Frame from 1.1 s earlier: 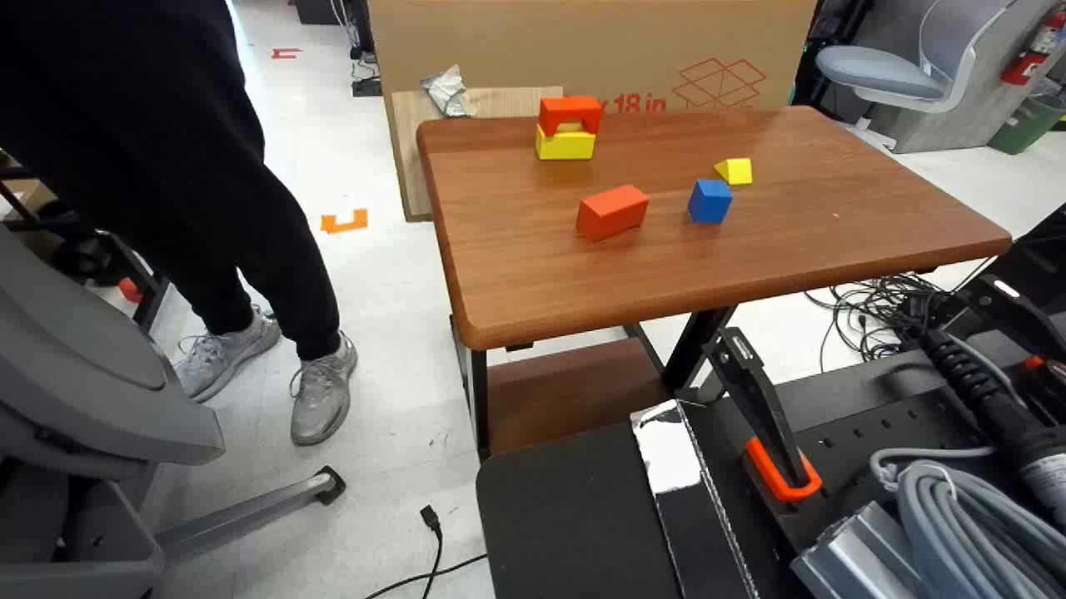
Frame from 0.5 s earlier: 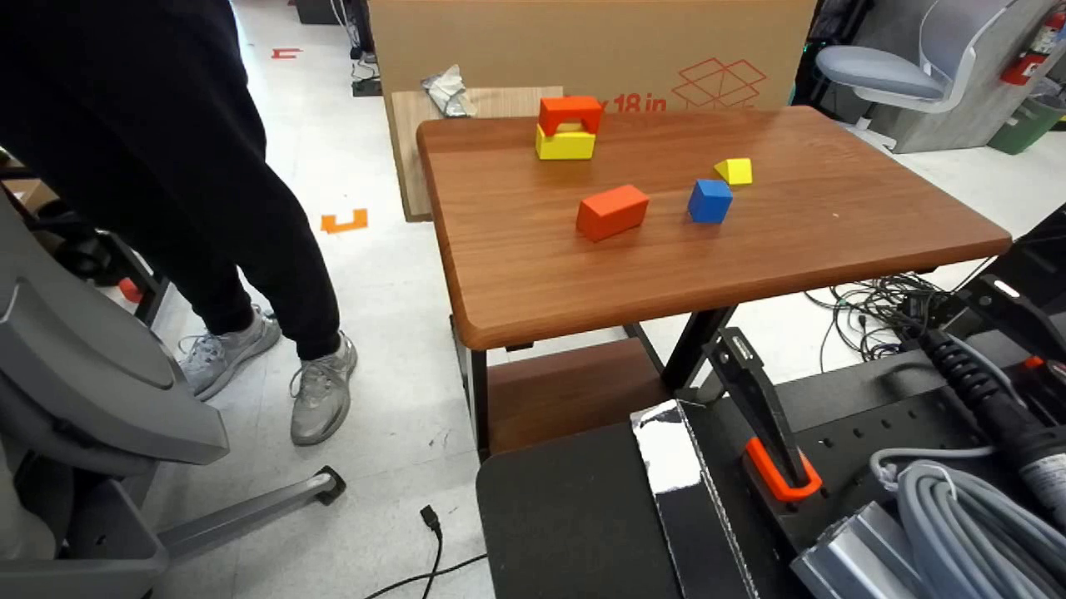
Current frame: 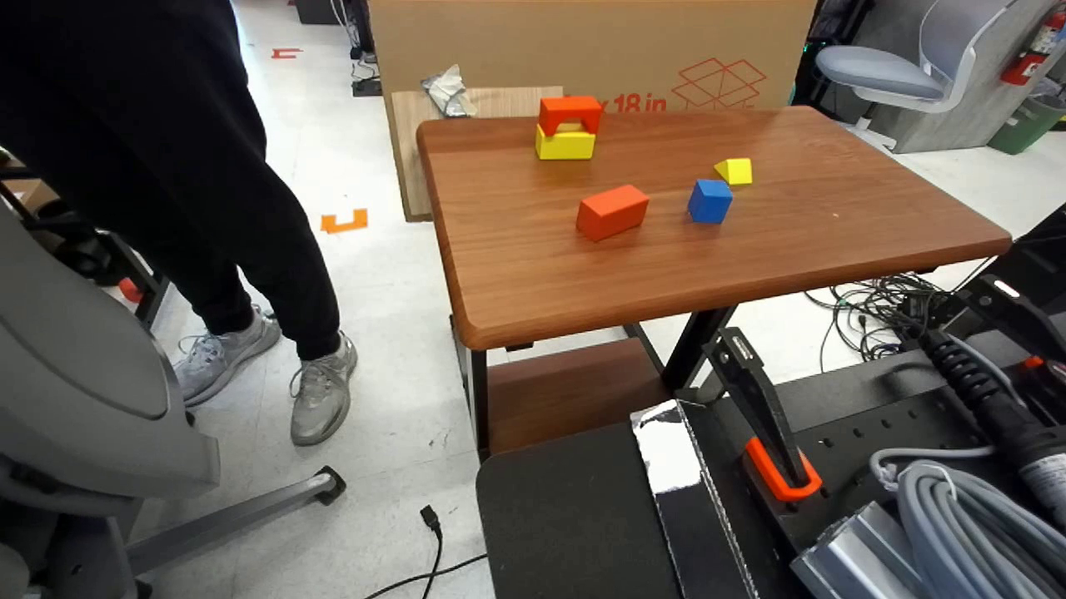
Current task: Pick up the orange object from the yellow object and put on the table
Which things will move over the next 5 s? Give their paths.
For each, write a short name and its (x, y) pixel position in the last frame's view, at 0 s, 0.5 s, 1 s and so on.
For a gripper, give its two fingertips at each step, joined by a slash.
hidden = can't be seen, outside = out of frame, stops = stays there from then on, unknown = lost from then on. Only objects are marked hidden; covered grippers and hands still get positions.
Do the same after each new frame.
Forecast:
orange arch block: (570, 115) (570, 115) (570, 115) (570, 115) (570, 115) (570, 115) (570, 115) (570, 115) (574, 110) (598, 110) (642, 121)
black robot gripper: outside outside (663, 0)/(753, 5) (615, 11)/(707, 18) (570, 34)/(662, 40) (555, 60)/(644, 63) (541, 86)/(627, 86) (534, 103)/(615, 100) (541, 106)/(609, 101) (571, 110)/(626, 103) (615, 121)/(668, 115)

